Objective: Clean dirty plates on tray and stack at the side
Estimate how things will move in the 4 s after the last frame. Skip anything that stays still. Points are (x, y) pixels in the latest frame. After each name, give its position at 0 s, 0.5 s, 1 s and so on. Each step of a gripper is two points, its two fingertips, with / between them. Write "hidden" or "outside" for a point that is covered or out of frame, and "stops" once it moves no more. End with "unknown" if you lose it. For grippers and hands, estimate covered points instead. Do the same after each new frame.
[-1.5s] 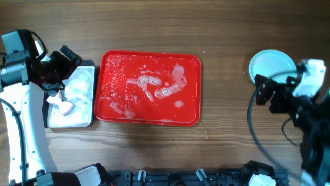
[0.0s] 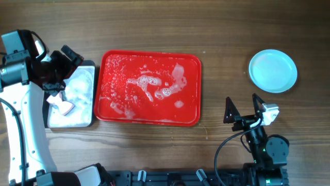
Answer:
robot's left gripper: (65, 80)/(82, 58) (65, 80)/(82, 58) (65, 80)/(82, 58) (49, 68)/(74, 49) (72, 86)/(100, 84) (82, 94)/(112, 96) (86, 98)/(113, 99) stops

